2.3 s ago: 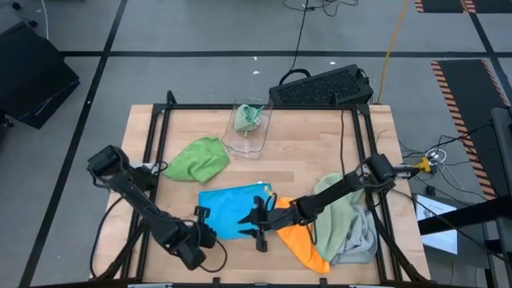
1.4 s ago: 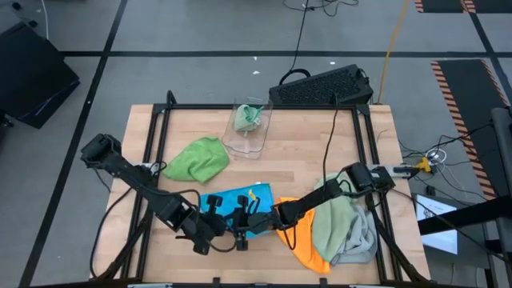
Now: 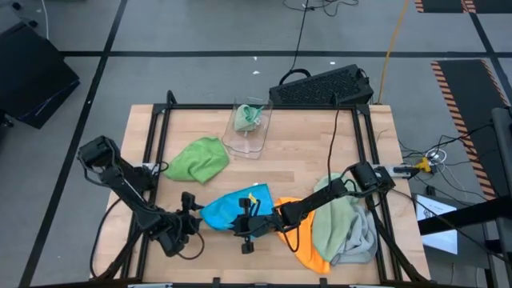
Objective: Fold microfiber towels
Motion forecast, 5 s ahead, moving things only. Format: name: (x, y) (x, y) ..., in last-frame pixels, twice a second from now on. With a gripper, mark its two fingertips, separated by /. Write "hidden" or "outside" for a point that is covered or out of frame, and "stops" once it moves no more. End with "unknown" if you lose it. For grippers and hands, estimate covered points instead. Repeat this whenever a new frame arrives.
blue microfiber towel: (241, 210) (242, 210) (242, 205) (239, 191) (248, 201) (257, 212) (258, 214) (256, 213) (253, 196) (253, 183) (252, 195)
robot's left gripper: (204, 207)/(202, 218) (205, 209)/(205, 211) (210, 210)/(210, 210) (211, 169)/(211, 169) (223, 211)/(223, 211) (237, 233)/(237, 233) (237, 233)/(237, 233) (228, 234)/(228, 234) (230, 194)/(230, 194) (226, 196)/(226, 197) (227, 225)/(227, 225)
robot's right gripper: (226, 226)/(226, 226) (225, 224)/(225, 223) (230, 216)/(230, 216) (245, 168)/(245, 168) (260, 210)/(260, 210) (267, 228)/(266, 222) (270, 232)/(270, 231) (278, 227)/(278, 226) (275, 182)/(275, 182) (271, 188)/(271, 188) (268, 217)/(268, 217)

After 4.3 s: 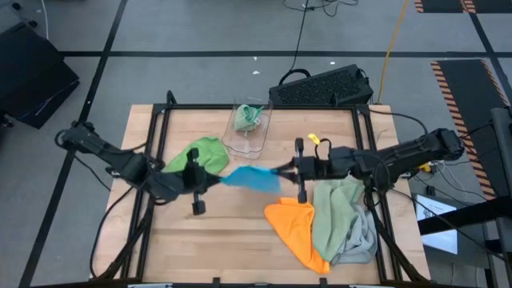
blue microfiber towel: (253, 178) (252, 190) (251, 202) (252, 205) (254, 204) (254, 205) stops
robot's left gripper: (225, 179)/(225, 179) (228, 222)/(228, 222) (222, 207)/(222, 208) (226, 195)/(226, 195) (225, 198)/(225, 198) (229, 227)/(229, 227) (225, 206)/(225, 207) (223, 196)/(225, 201) (244, 193)/(245, 199) (235, 200)/(236, 203) (238, 201)/(238, 204)
robot's right gripper: (270, 172)/(270, 172) (268, 213)/(268, 213) (265, 201)/(265, 201) (268, 183)/(268, 183) (262, 184)/(262, 184) (268, 203)/(268, 203) (266, 194)/(266, 194) (264, 187)/(265, 182) (262, 192)/(261, 187) (262, 193)/(262, 192) (261, 192)/(261, 192)

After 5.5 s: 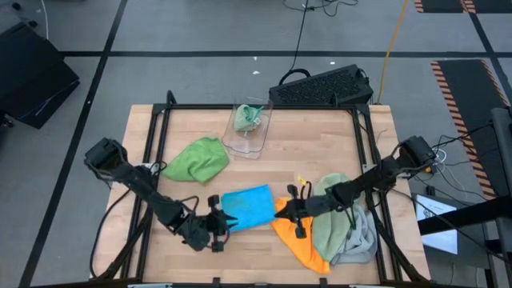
blue microfiber towel: (248, 208) (248, 208) (248, 208) (240, 207) (231, 207) (225, 206) (225, 206) (225, 206) (225, 211) (225, 218) (225, 223)
robot's left gripper: (238, 220)/(238, 224) (240, 225)/(240, 239) (233, 222)/(233, 228) (216, 219)/(216, 220) (204, 216)/(205, 225) (228, 219)/(228, 230) (244, 212)/(246, 226) (248, 210)/(249, 216) (249, 226)/(249, 226) (243, 235)/(243, 236) (240, 236)/(240, 237)
robot's right gripper: (274, 216)/(274, 216) (279, 224)/(279, 218) (278, 220)/(277, 214) (276, 215)/(276, 209) (277, 218)/(276, 212) (277, 218)/(276, 211) (277, 217)/(276, 211) (276, 216)/(276, 210) (276, 221)/(275, 213) (254, 232)/(250, 218) (249, 229)/(244, 216)

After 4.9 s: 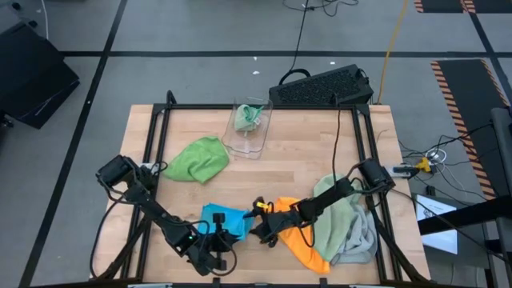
blue microfiber towel: (226, 223) (225, 222) (224, 222) (233, 217) (245, 210) (248, 211) (237, 223) (234, 225) (234, 225) (235, 223) (241, 222)
robot's left gripper: (241, 237)/(241, 238) (239, 237)/(239, 238) (239, 235)/(239, 236) (243, 225)/(243, 226) (252, 200)/(252, 201) (249, 225)/(248, 225) (241, 236)/(241, 238) (233, 233)/(234, 245) (240, 240)/(241, 255) (238, 235)/(238, 235) (238, 199)/(238, 199)
robot's right gripper: (249, 230)/(244, 216) (248, 224)/(242, 212) (251, 221)/(248, 218) (259, 217)/(259, 217) (270, 192)/(270, 192) (266, 219)/(266, 219) (256, 228)/(256, 228) (255, 227)/(255, 227) (254, 225)/(254, 225) (256, 222)/(256, 222) (260, 195)/(260, 195)

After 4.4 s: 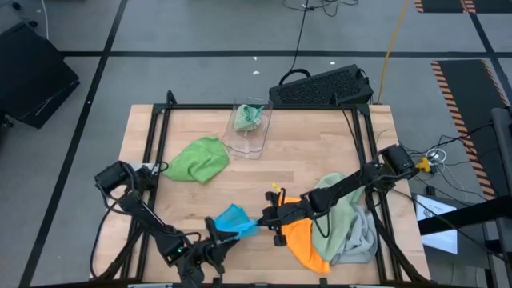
blue microfiber towel: (234, 223) (240, 222) (245, 221) (250, 212) (255, 190) (245, 213) (243, 225) (244, 223) (246, 220) (245, 217) (245, 214)
robot's left gripper: (239, 235)/(240, 239) (235, 207)/(236, 207) (247, 214)/(247, 215) (247, 208)/(247, 209) (259, 196)/(259, 196) (249, 232)/(249, 232) (231, 238)/(231, 239) (236, 223)/(236, 223) (239, 210)/(240, 212) (239, 205)/(240, 207) (240, 200)/(241, 202)
robot's right gripper: (256, 224)/(256, 224) (257, 202)/(257, 202) (267, 205)/(267, 205) (262, 204)/(262, 204) (266, 184)/(266, 184) (261, 223)/(261, 223) (254, 237)/(254, 237) (253, 221)/(253, 221) (255, 212)/(255, 211) (255, 218)/(254, 211) (249, 226)/(249, 225)

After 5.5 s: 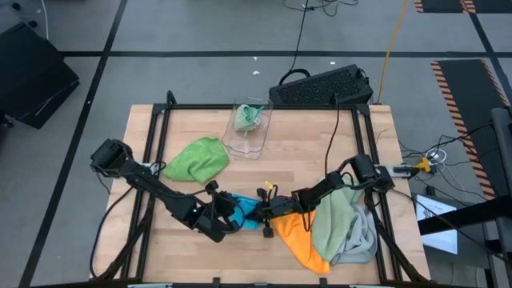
blue microfiber towel: (245, 211) (244, 210) (245, 208) (245, 206) (246, 204) (246, 201) (246, 192) (247, 165) (248, 133) (249, 130) (248, 135)
robot's left gripper: (239, 197)/(240, 199) (240, 199)/(242, 207) (232, 195)/(233, 197) (234, 197)/(235, 200) (238, 209)/(237, 221) (239, 200)/(238, 209) (238, 196)/(238, 197) (243, 166)/(243, 166) (244, 126)/(244, 126) (245, 128)/(245, 130) (244, 132)/(245, 133)
robot's right gripper: (247, 217)/(247, 217) (247, 216)/(247, 216) (248, 217)/(248, 217) (249, 211)/(249, 211) (249, 207)/(249, 207) (248, 204)/(248, 204) (258, 194)/(257, 193) (281, 176)/(282, 174) (283, 171)/(284, 169) stops

